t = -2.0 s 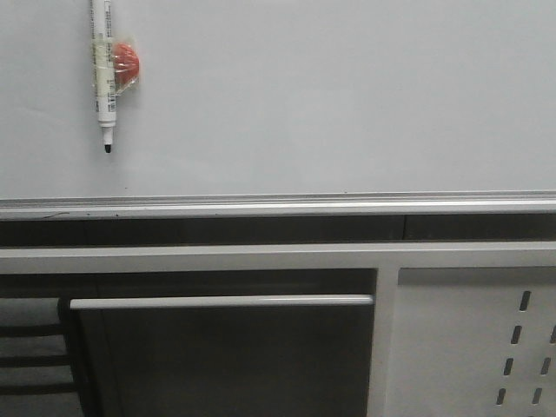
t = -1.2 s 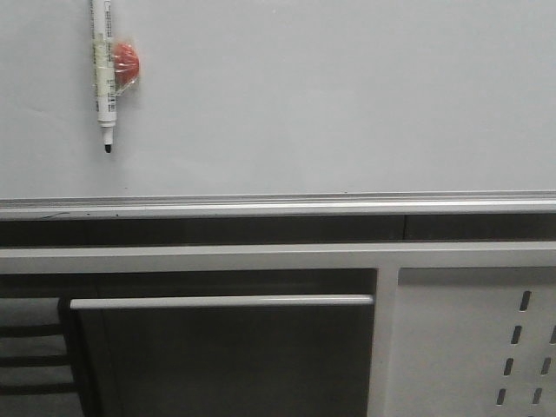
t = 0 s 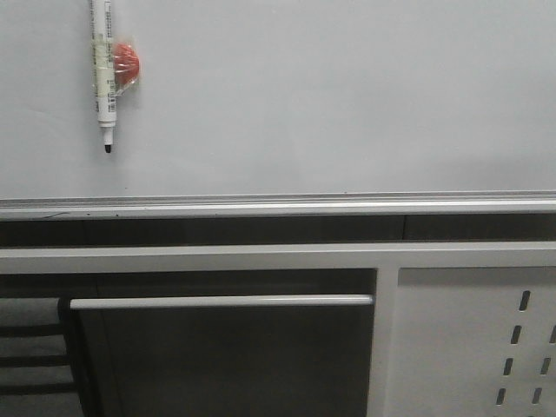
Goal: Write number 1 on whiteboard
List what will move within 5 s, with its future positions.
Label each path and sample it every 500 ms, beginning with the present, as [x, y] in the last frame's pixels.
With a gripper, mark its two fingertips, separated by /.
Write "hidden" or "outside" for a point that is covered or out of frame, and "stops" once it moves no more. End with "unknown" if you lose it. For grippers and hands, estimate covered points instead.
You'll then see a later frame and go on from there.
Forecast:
white marker with taped red magnet: [107, 64] [107, 64] [107, 64] [107, 64] [108, 66] [111, 56] [205, 55] [240, 100] [256, 120] [271, 130] [283, 137]
robot's left gripper: outside outside [25, 67]/[54, 42] [67, 52]/[107, 49] [96, 60]/[122, 59] [109, 65]/[119, 65] [205, 40]/[213, 40] [234, 124]/[239, 129] [238, 146]/[243, 152] [267, 149]/[272, 155] [268, 161]/[273, 167]

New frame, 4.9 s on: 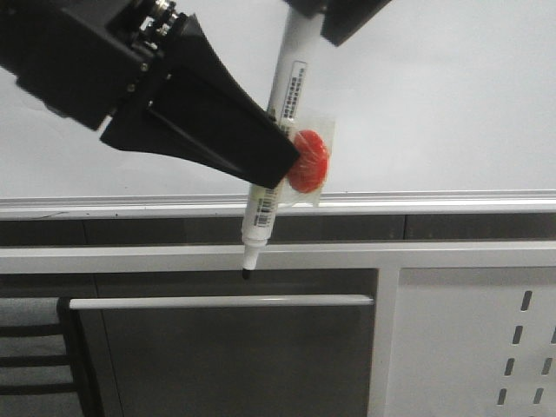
white marker with taped red magnet: [283, 139] [280, 129] [316, 93] [385, 35] [381, 11] [332, 5] [308, 2] [334, 28] [311, 49] [270, 56] [218, 69]
robot's left gripper: [268, 161]/[273, 167] [269, 158]/[274, 164] [181, 43]/[215, 36] outside outside outside outside outside outside [120, 53]/[124, 44] [189, 90]/[200, 90]

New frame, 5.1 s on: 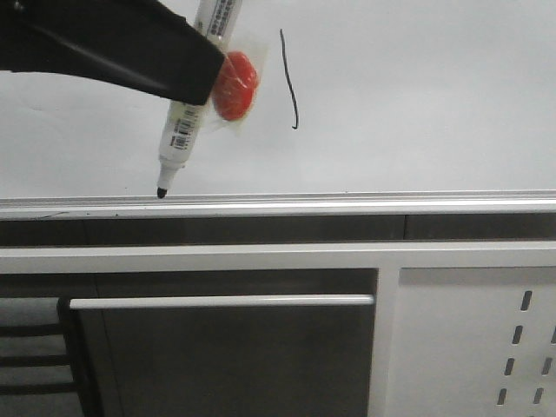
white marker with taped red magnet: [208, 71] [208, 77] [214, 85] [164, 51] [91, 23] [113, 27] stops
robot's left gripper: [188, 88]/[200, 89] [190, 89]/[197, 92] [194, 96]/[196, 98] [144, 32]/[151, 31] outside [108, 6]/[117, 6] [106, 6]/[119, 6] [107, 7]/[120, 7] [98, 9]/[129, 9] outside outside

